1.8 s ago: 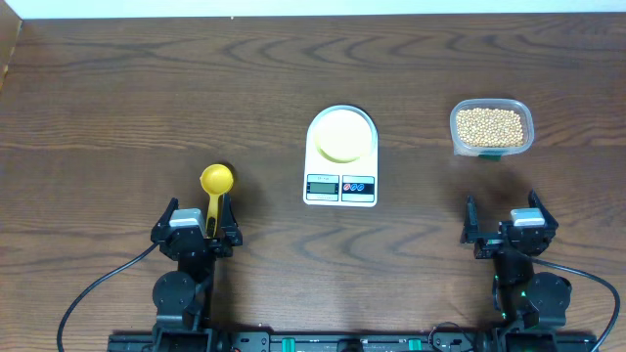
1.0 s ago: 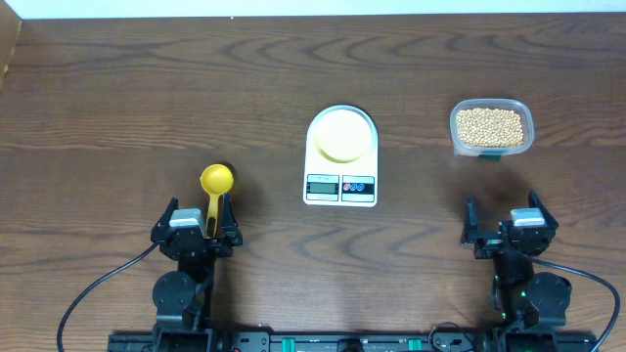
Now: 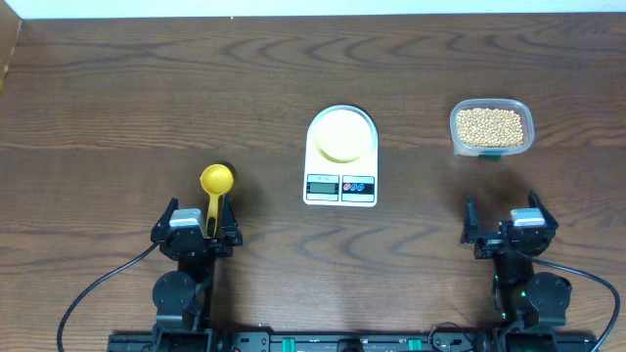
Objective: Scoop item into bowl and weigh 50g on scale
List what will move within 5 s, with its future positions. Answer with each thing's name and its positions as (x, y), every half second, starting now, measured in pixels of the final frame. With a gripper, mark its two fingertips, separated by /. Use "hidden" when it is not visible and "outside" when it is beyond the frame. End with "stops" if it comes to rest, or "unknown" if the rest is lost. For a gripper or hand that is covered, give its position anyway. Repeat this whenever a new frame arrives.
robot's left gripper: (178, 199)/(226, 196) (178, 199)/(226, 196) (178, 199)/(226, 196) (178, 199)/(226, 196) (178, 199)/(226, 196) (178, 199)/(226, 197) (183, 202)/(229, 200) (183, 193)/(230, 191) (185, 179)/(233, 180) (176, 184)/(223, 183) (172, 182)/(217, 182)

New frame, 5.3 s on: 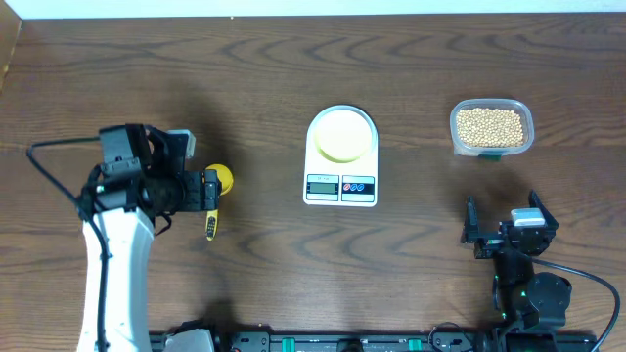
robot's left gripper: (176, 184)/(219, 185) (170, 168)/(213, 170) (173, 175)/(213, 177) (173, 174)/(213, 175) (178, 179)/(216, 180) (177, 175)/(216, 176) stops

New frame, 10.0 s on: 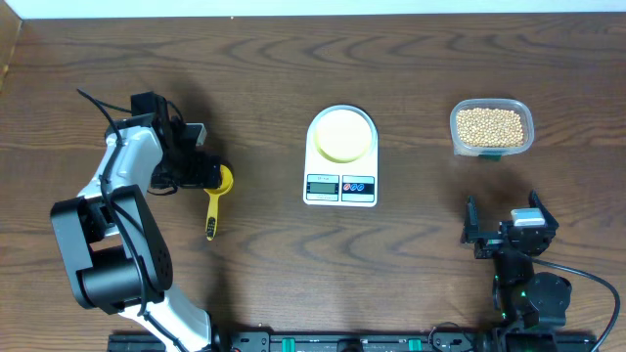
robot's left gripper: (182, 180)/(220, 181) (184, 182)/(221, 183) (185, 183)/(221, 184) (184, 182)/(221, 183) (184, 181)/(221, 182) (190, 181)/(214, 182) (195, 180)/(209, 180) (198, 180)/(206, 180) (201, 180)/(203, 180) (201, 181)/(203, 181) (203, 187)/(204, 187)

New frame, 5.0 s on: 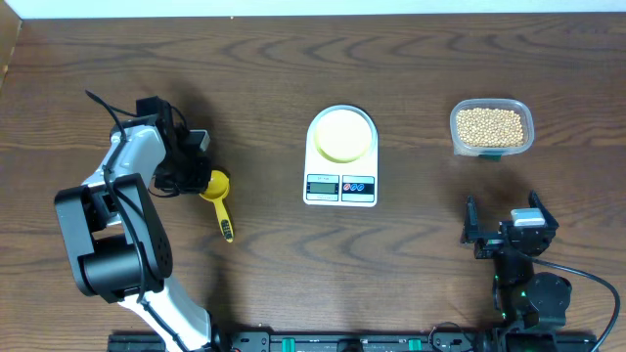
yellow measuring scoop: (217, 198) (220, 197) (219, 189) (216, 173) (216, 160) (215, 152) (214, 150) (215, 153) (216, 156) (217, 164) (217, 164)
robot's left gripper: (203, 187)/(204, 187) (206, 186)/(207, 186) (204, 183)/(206, 183) (195, 162)/(196, 162) (194, 159)/(195, 159) (194, 160)/(195, 158) (195, 162)/(196, 160) (196, 167)/(197, 165) (197, 172)/(198, 171) (199, 179)/(199, 177) (199, 179)/(199, 177)

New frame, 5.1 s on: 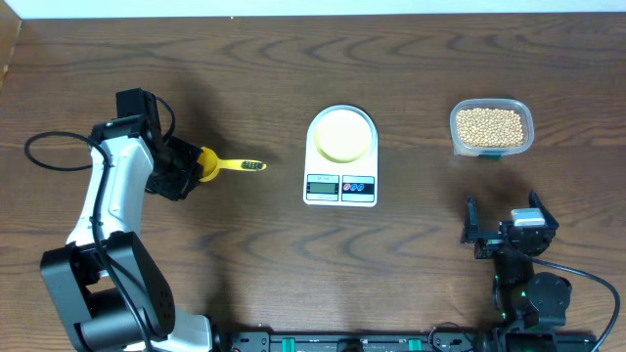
robot's left gripper: (199, 179)/(199, 177) (199, 180)/(200, 179) (199, 180)/(200, 179) (199, 180)/(200, 179) (199, 180)/(200, 178) (199, 180)/(200, 178) (199, 180)/(200, 178) (201, 177)/(201, 176) (204, 176)/(205, 174) (205, 176)/(206, 174) (199, 166)/(199, 164)
robot's right gripper: (470, 197)/(526, 193) (470, 197)/(526, 193) (470, 197)/(526, 193) (470, 197)/(526, 193) (470, 197)/(526, 193) (470, 197)/(526, 193) (470, 197)/(526, 193) (472, 193)/(524, 194) (469, 175)/(520, 175) (436, 150)/(474, 147) (424, 144)/(452, 143)

